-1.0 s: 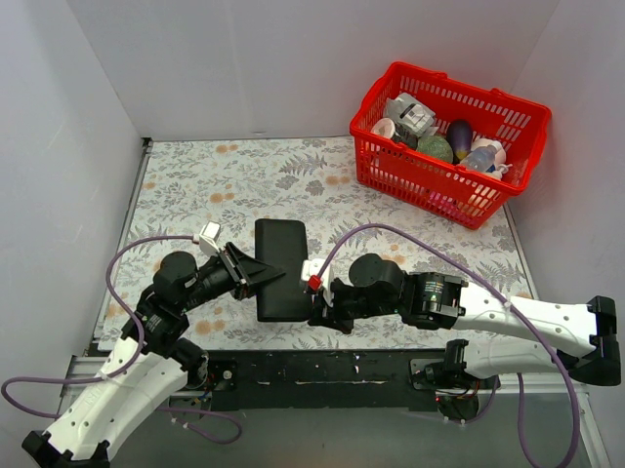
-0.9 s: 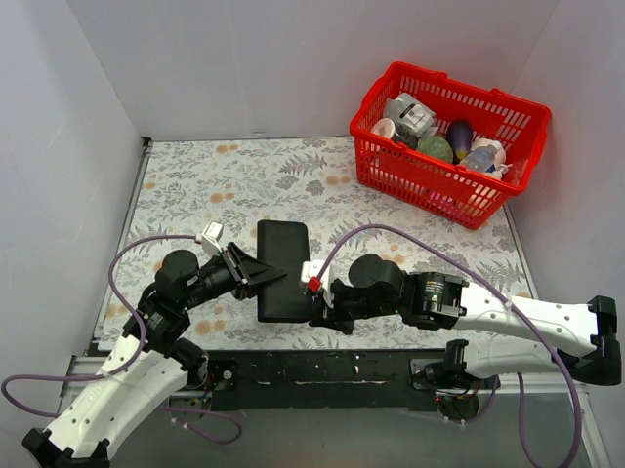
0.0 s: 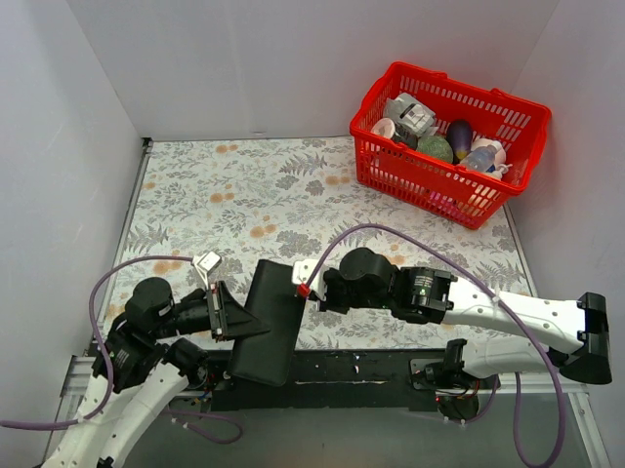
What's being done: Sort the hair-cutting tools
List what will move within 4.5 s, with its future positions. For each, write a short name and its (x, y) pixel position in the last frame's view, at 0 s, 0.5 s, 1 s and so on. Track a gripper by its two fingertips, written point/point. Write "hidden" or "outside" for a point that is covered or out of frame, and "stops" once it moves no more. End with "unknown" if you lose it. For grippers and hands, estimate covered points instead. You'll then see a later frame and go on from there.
black zippered case: (268, 323) (261, 335) (267, 335) (273, 338) (280, 344) (286, 347) (293, 332) (300, 300) (303, 268) (305, 245)
robot's left gripper: (269, 326)/(270, 324) (260, 342)/(261, 342) (265, 345)/(267, 345) (274, 342)/(275, 343) (277, 352)/(278, 351) (284, 347)/(286, 346) (287, 339)/(289, 338) (303, 290)/(306, 287) (306, 242)/(310, 238) (283, 247)/(308, 231)
robot's right gripper: (309, 293)/(309, 293) (299, 283)/(299, 283) (303, 278)/(303, 278) (313, 276)/(313, 276) (300, 282)/(300, 282) (298, 283)/(298, 283) (322, 286)/(315, 250) (353, 268)/(375, 239) (351, 283)/(380, 266) (348, 284)/(379, 272)

